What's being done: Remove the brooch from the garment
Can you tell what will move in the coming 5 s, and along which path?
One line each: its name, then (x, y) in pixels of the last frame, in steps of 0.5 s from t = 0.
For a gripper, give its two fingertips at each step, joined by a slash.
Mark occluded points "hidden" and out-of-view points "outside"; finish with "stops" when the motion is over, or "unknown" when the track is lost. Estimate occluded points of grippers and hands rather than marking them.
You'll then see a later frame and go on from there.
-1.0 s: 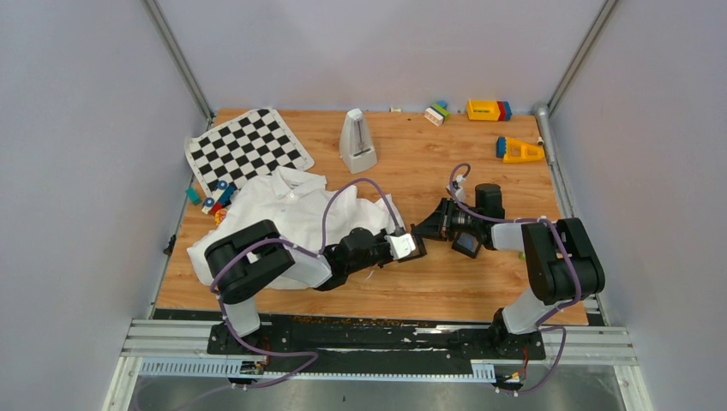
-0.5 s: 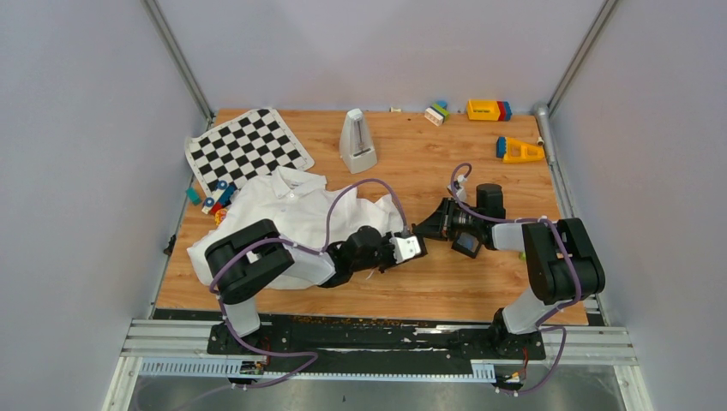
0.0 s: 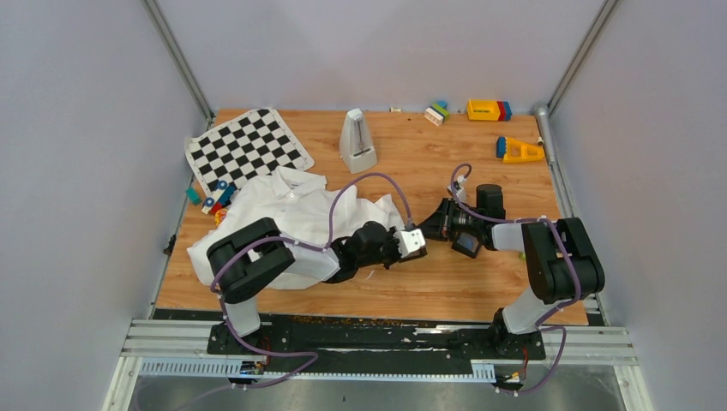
black square box with gold brooch: (411, 249) (411, 249) (411, 249) (411, 249) (411, 249) (409, 249) (408, 249) (414, 247) (425, 245) (434, 241) (434, 241)
robot's left gripper: (410, 247)/(410, 248) (401, 243)/(401, 243) (395, 242)/(395, 242) (403, 242)/(403, 242) (407, 243)/(407, 243) (386, 220)/(386, 220) (369, 218)/(369, 218) (361, 215)/(361, 215) (351, 210)/(351, 210) (300, 199)/(331, 205) (262, 190)/(295, 194)
robot's right gripper: (413, 229)/(413, 230) (414, 229)/(414, 230) (414, 230)/(415, 231) (414, 230)/(415, 231) (414, 230)/(415, 231) (416, 227)/(417, 228) (408, 235)/(409, 235) (386, 246)/(387, 246) (407, 239)/(408, 239) (425, 207)/(457, 213) (474, 191)/(507, 202)

